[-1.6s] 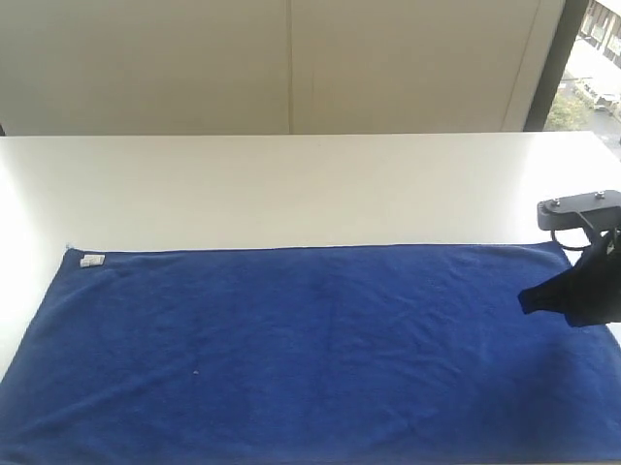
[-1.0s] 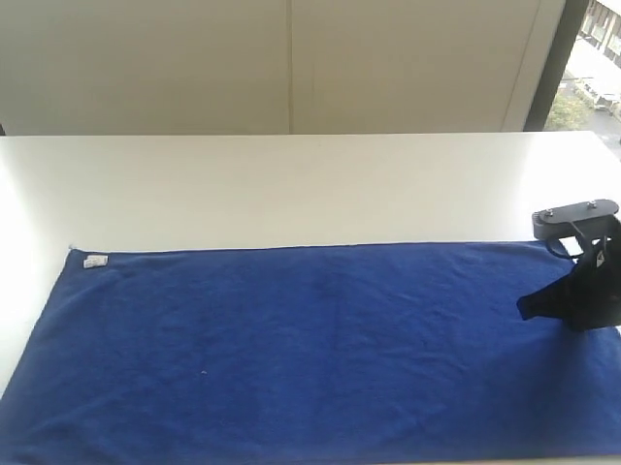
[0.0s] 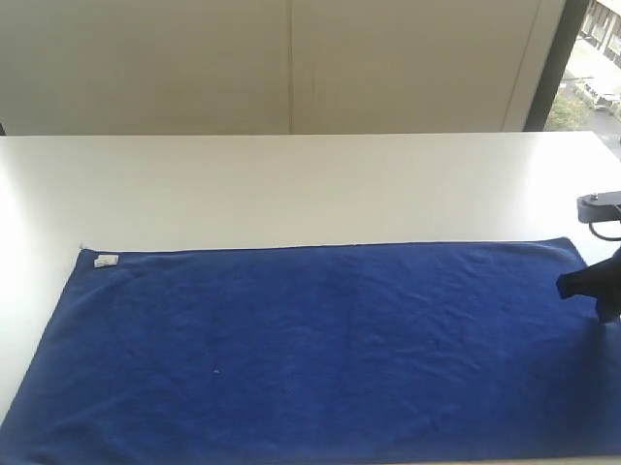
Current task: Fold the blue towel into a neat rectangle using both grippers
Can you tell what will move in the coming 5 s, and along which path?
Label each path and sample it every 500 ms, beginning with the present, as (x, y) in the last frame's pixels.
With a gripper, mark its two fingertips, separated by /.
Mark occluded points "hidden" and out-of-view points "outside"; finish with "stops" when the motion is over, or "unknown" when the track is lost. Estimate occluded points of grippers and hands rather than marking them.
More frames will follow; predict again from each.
blue towel: (321, 353) (324, 353) (327, 353) (328, 353) (328, 353) (328, 353) (327, 354) (258, 355) (207, 355) (200, 356) (199, 356)
robot's right gripper: (604, 319)/outside (606, 324)/(616, 323) (619, 321)/(619, 321) (593, 319)/outside (600, 323)/outside (613, 326)/(615, 326) (602, 298)/(604, 298) (319, 274)/(320, 274) (124, 297)/(126, 297) (89, 317)/(134, 300) (188, 256)/(233, 231)

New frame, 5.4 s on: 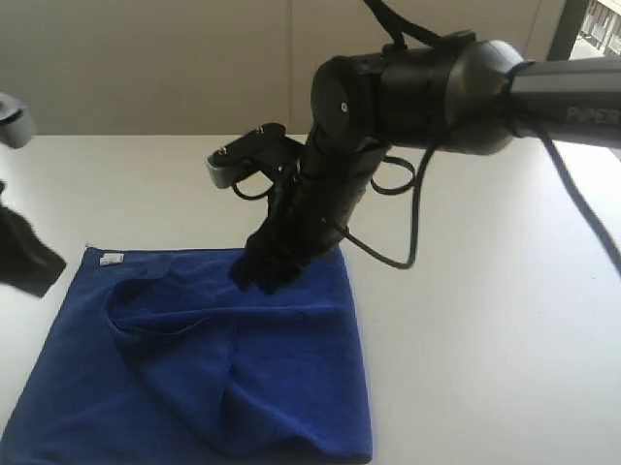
robot's left gripper: (50, 199)/(54, 201) (167, 170)/(186, 178) (172, 190)/(209, 207) (180, 207)/(198, 216) (172, 197)/(175, 199) stops
robot's right gripper: (260, 288)/(294, 261) (252, 316)/(286, 288) (238, 308)/(272, 283) (237, 315)/(271, 291) (216, 336)/(246, 304) (217, 330)/(246, 302) (221, 333)/(242, 314) (205, 346)/(244, 314) (202, 347)/(241, 319) (199, 348)/(235, 324) (207, 339)/(229, 325)

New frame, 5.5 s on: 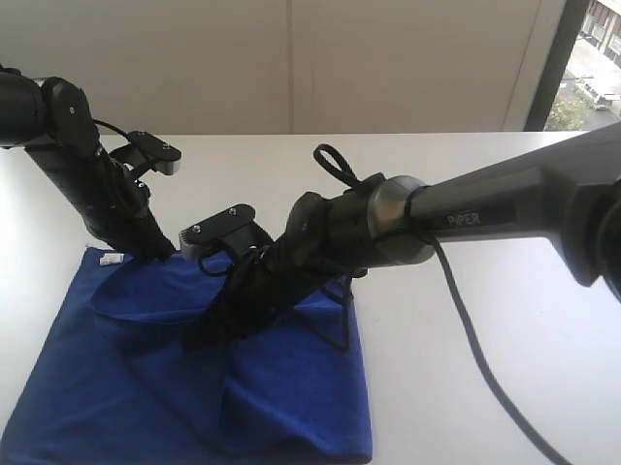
blue towel: (199, 356) (199, 353) (199, 353) (198, 353) (198, 353) (192, 352) (183, 350) (179, 349) (164, 341) (154, 336) (152, 345)
robot's left gripper: (170, 197)/(173, 199) (174, 147)/(178, 149) (152, 143)/(156, 145) (139, 146)/(142, 148) (132, 162)/(135, 164) (126, 158)/(129, 161) (120, 175)/(124, 178) (117, 169)/(120, 172) (102, 130)/(106, 133) (92, 109)/(96, 112) (103, 150)/(106, 153)
robot's right gripper: (220, 329)/(221, 328) (200, 287)/(201, 286) (108, 349)/(109, 348) (42, 394)/(43, 393) (36, 404)/(37, 403) outside outside outside outside outside outside

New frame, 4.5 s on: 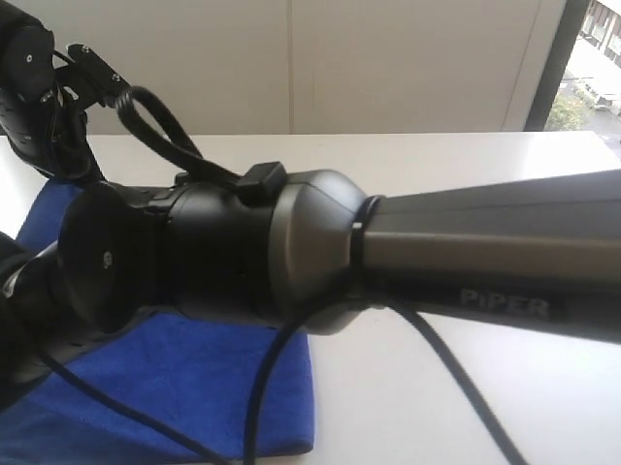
blue towel: (154, 336) (152, 345) (150, 346) (148, 346) (147, 347) (148, 349) (148, 349) (219, 345) (275, 354) (325, 374) (335, 378)
robot's left gripper: (92, 109)/(96, 112) (103, 150)/(106, 153) (88, 167)/(91, 170) (82, 179)/(85, 181) (47, 149)/(81, 178) outside outside outside outside outside outside
robot's right gripper: outside outside outside outside outside (244, 308)/(244, 308) (254, 324)/(255, 324) (343, 326)/(343, 326) (412, 361)/(412, 360) (437, 415)/(437, 414) (268, 383)/(268, 383)

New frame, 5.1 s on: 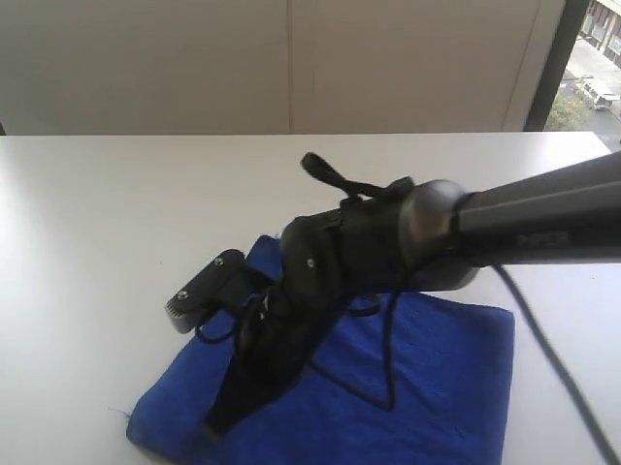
blue towel: (335, 378) (312, 369) (293, 347) (331, 353) (369, 359) (395, 362) (369, 357) (343, 353) (342, 350) (364, 347) (366, 347)
robot's right gripper: (245, 396)/(245, 396) (184, 364)/(185, 364) (212, 268)/(212, 268) (339, 296)/(339, 296) (407, 295)/(407, 295) (473, 342)/(473, 342) (433, 343)/(433, 343) (349, 311)/(349, 311) (371, 310)/(371, 310) (381, 284)/(381, 284) (287, 329)/(287, 329)

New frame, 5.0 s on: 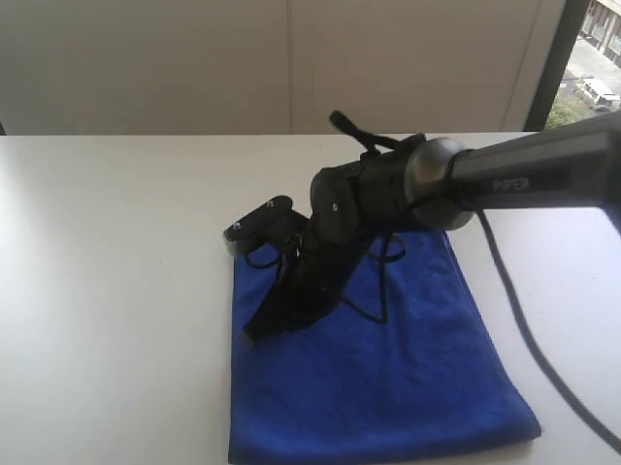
blue towel: (367, 347) (357, 344) (353, 342) (346, 341) (332, 340) stops
robot's left gripper: outside outside outside outside outside (80, 244)/(81, 249) (177, 346)/(177, 351) (232, 319)/(230, 392) (248, 318)/(247, 393) (248, 344)/(245, 418) (252, 345)/(248, 418)
robot's right gripper: (289, 324)/(289, 324) (249, 328)/(249, 328) (280, 329)/(280, 329) (288, 334)/(288, 334) (272, 266)/(272, 266) (440, 248)/(440, 248) (480, 364)/(480, 364) (471, 425)/(470, 406) outside/(459, 399) outside/(459, 408) outside/(463, 430)

